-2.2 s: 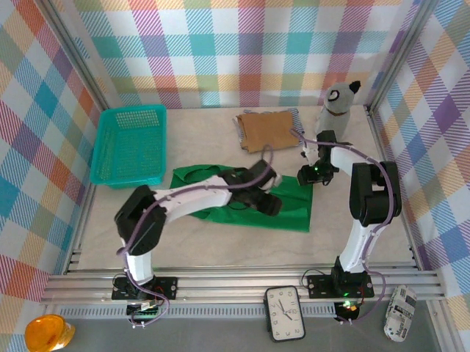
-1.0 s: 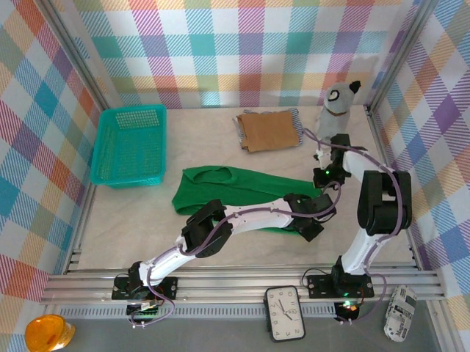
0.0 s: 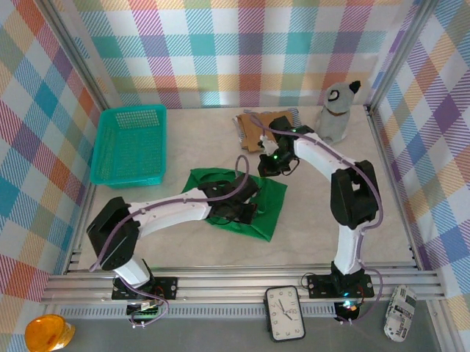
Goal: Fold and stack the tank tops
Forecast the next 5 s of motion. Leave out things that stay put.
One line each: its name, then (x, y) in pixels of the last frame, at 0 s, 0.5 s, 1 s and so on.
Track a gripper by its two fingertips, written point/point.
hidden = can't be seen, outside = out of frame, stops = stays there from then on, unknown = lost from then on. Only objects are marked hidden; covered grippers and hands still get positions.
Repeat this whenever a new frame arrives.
green tank top: (236, 202) (227, 202) (222, 200) (219, 199) (219, 199) (218, 199) (217, 199) (250, 205) (268, 212) (260, 213) (246, 210)
robot's left gripper: (248, 216)/(248, 216) (224, 213)/(224, 213) (212, 213)/(214, 213) (195, 211)/(202, 212) (201, 210)/(214, 213) (230, 232)/(242, 238) (231, 236)/(232, 237) (270, 228)/(271, 229) (297, 225)/(298, 225) (270, 222)/(270, 222) (246, 211)/(246, 211)
robot's right gripper: (261, 176)/(261, 176) (247, 175)/(247, 175) (241, 182)/(242, 182) (228, 173)/(234, 175) (254, 176)/(265, 175) (263, 200)/(274, 198) (264, 199)/(264, 199) (296, 195)/(297, 195) (307, 180)/(308, 180) (275, 176)/(276, 177) (254, 167)/(255, 168)

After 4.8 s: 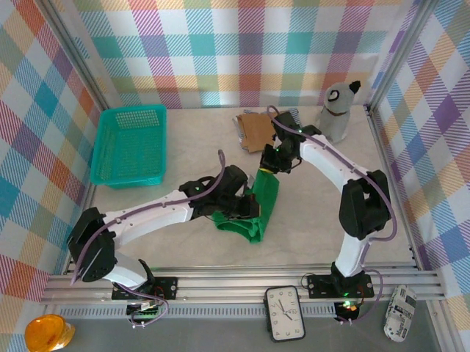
green tank top: (250, 210) (240, 210) (230, 210) (223, 210) (227, 210) (232, 211) (236, 211) (238, 210) (239, 209) (241, 208) (249, 184)
robot's left gripper: (257, 213)/(258, 213) (230, 213)/(230, 213) (204, 223)/(207, 223) (184, 223)/(194, 222) (194, 225)/(201, 226) (195, 205)/(205, 209) (207, 187)/(218, 192) (200, 221)/(213, 220) (210, 216)/(222, 214) (221, 212)/(222, 212) (225, 185)/(225, 185)
robot's right gripper: (263, 169)/(264, 169) (242, 170)/(243, 171) (221, 173)/(224, 175) (217, 168)/(229, 168) (233, 186)/(241, 182) (255, 207)/(263, 204) (256, 197)/(271, 195) (256, 200)/(267, 198) (255, 201)/(264, 198) (258, 200)/(259, 199) (268, 177)/(269, 177)

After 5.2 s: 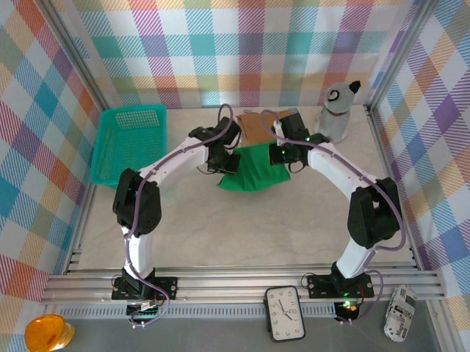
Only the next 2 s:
green tank top: (254, 168) (269, 132) stops
robot's left gripper: (229, 170)/(230, 171) (246, 134)/(246, 134) (238, 133)/(245, 133) (227, 127)/(241, 127) (179, 160)/(205, 164)
robot's right gripper: (273, 156)/(274, 155) (290, 121)/(291, 121) (292, 117)/(300, 117) (298, 110)/(320, 109) (304, 159)/(328, 160)

